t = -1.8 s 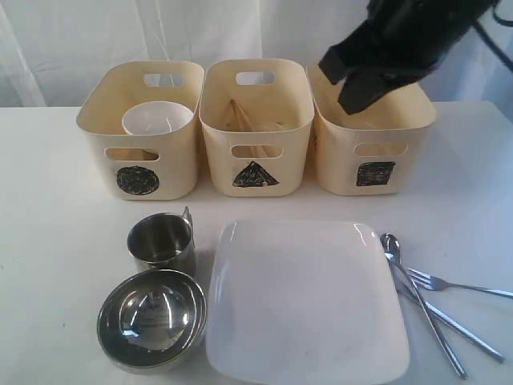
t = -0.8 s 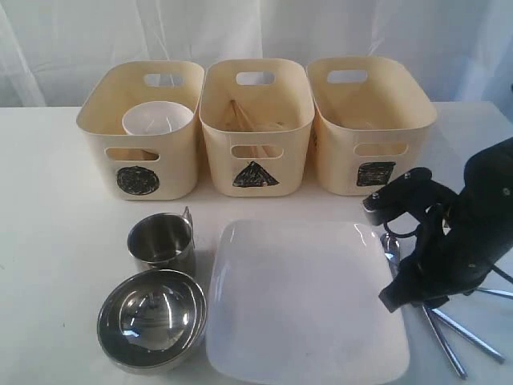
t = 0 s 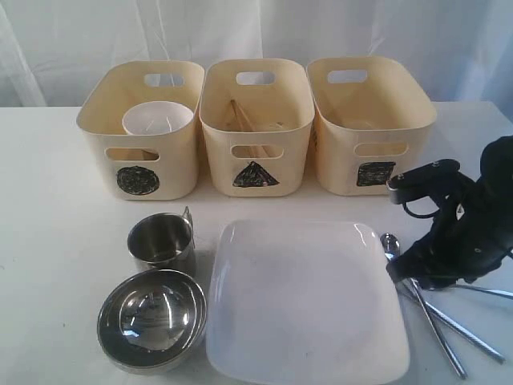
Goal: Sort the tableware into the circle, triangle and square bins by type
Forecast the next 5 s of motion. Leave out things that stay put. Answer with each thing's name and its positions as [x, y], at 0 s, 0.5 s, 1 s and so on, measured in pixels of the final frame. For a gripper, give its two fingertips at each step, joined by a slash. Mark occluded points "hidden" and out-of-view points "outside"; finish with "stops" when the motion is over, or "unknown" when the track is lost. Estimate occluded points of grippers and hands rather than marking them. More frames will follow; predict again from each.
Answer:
steel spoon: [422, 302] [422, 302] [422, 302] [416, 254] [409, 206] [390, 157] [320, 99] [254, 60] [233, 112] [238, 127] [242, 143]
black robot gripper: [393, 274]/[429, 286] [380, 282]/[415, 298] [377, 280]/[415, 295] [374, 234]/[409, 249] [372, 188]/[403, 202] [357, 139]/[384, 154] [293, 81]/[318, 96] [236, 34]/[260, 50] [261, 70]/[286, 87] [351, 131]/[370, 147] [442, 192]/[454, 207]

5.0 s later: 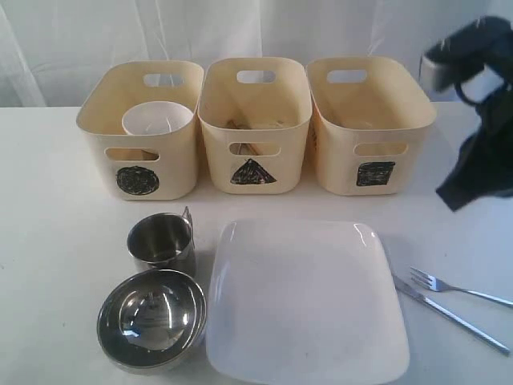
steel knife: [433, 305] [433, 305] [433, 305] [433, 305] [433, 305] [438, 308] [440, 307] [425, 300] [402, 301] [395, 303] [395, 303]
black robot gripper: [442, 192]/[454, 207] [438, 253]/[458, 267] [431, 300]/[455, 316] [422, 310]/[446, 326] [417, 316]/[442, 330] [419, 320]/[455, 330] [421, 313]/[460, 324] [422, 284]/[462, 293] [415, 270]/[453, 281] [431, 287]/[462, 296] [444, 296]/[475, 305]

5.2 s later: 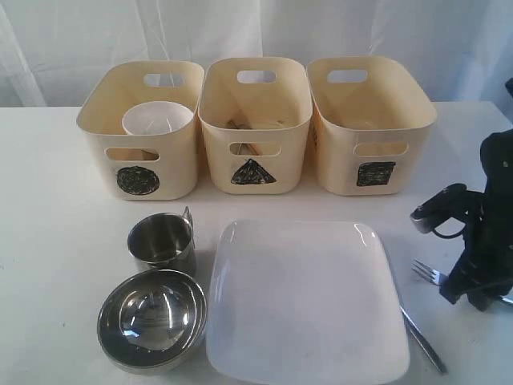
steel fork: [466, 286] [468, 290] [458, 288] [415, 209] [339, 86] [274, 63] [253, 102] [253, 131] [252, 143] stops
black robot gripper: [447, 296]/[480, 307] [445, 294]/[481, 307] [429, 281]/[464, 300] [395, 202]/[419, 224] [324, 83]/[340, 104] [255, 55]/[275, 73] [247, 72]/[264, 89] [275, 78]/[290, 99] [376, 185]/[388, 201] [432, 305]/[446, 322] [398, 317]/[425, 340]

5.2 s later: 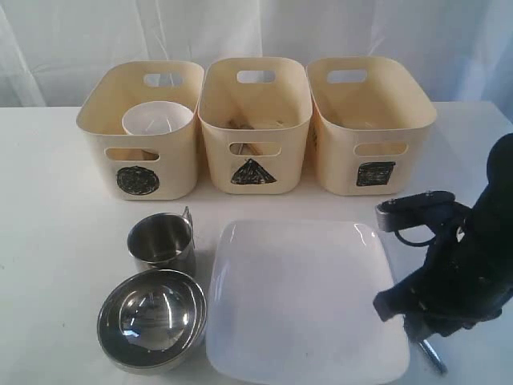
white square plate: [305, 302] [305, 302] [305, 302] [305, 302] [305, 302] [305, 302] [304, 302] [304, 302] [299, 309] stops
black robot gripper: [379, 309]/[414, 337] [373, 314]/[402, 348] [368, 317]/[392, 355] [367, 309]/[389, 346] [366, 302]/[387, 338] [365, 303]/[384, 338] [364, 308]/[383, 340] [359, 307]/[379, 341] [359, 298]/[383, 332] [360, 296]/[385, 329] [361, 295]/[386, 329]

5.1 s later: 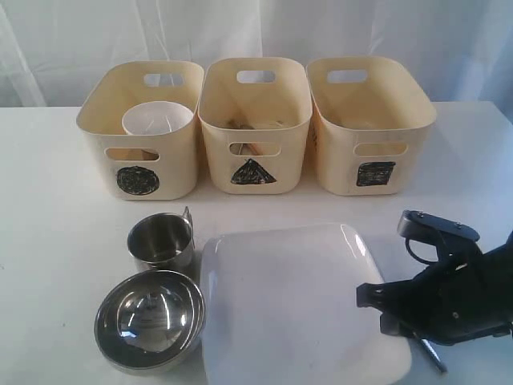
white square plate: [298, 310] [297, 311] [296, 312] [290, 310] [291, 312] [293, 314] [294, 315] [294, 325] [294, 333] stops
steel bowl: [150, 321] [149, 322] [148, 322] [140, 324] [140, 324] [140, 324] [140, 324] [133, 327] [127, 330] stops
black robot gripper: [361, 295]/[386, 329] [360, 301]/[384, 336] [360, 307]/[381, 343] [366, 304]/[390, 336] [368, 305]/[393, 335] [371, 306]/[396, 334] [374, 307]/[399, 333] [371, 321]/[397, 349] [369, 333]/[396, 364] [359, 298]/[381, 326] [351, 284]/[370, 315]

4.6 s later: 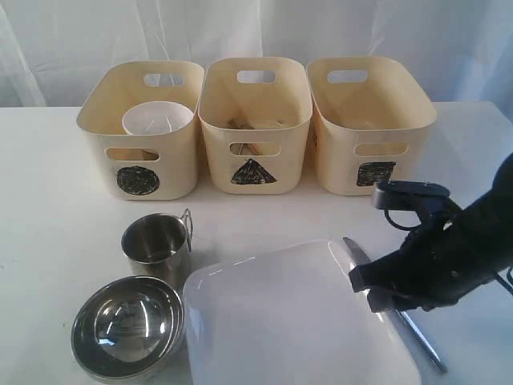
white square plate: [294, 333] [294, 333] [293, 333] [285, 335] [279, 335] [279, 334] [281, 332] [295, 331] [318, 325] [326, 312] [329, 304]
steel bowl: [127, 330] [127, 330] [127, 330] [122, 331] [114, 332] stops
black robot gripper: [354, 281]/[375, 307] [350, 285]/[369, 317] [344, 286]/[362, 324] [335, 276]/[352, 319] [334, 273]/[354, 319] [339, 268]/[355, 319] [344, 266]/[358, 321] [357, 268]/[374, 325] [378, 265]/[397, 316] [386, 252]/[406, 295] [390, 241]/[408, 282]

